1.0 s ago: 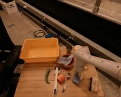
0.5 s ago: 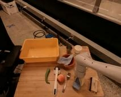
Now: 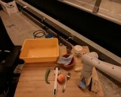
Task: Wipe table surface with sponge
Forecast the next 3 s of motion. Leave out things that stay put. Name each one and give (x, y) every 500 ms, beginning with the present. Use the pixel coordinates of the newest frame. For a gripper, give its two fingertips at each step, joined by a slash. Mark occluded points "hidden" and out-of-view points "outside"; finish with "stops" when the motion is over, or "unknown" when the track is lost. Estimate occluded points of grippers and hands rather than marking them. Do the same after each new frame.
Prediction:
blue sponge: (83, 84) (83, 80) (76, 80) (74, 83) (81, 84) (83, 81) (80, 79)
robot's right gripper: (83, 83)/(82, 83) (84, 79)/(83, 78) (76, 78)/(76, 78) (74, 82)/(74, 82) (83, 84)/(83, 83) (85, 80)/(84, 79) (80, 79)/(79, 79)

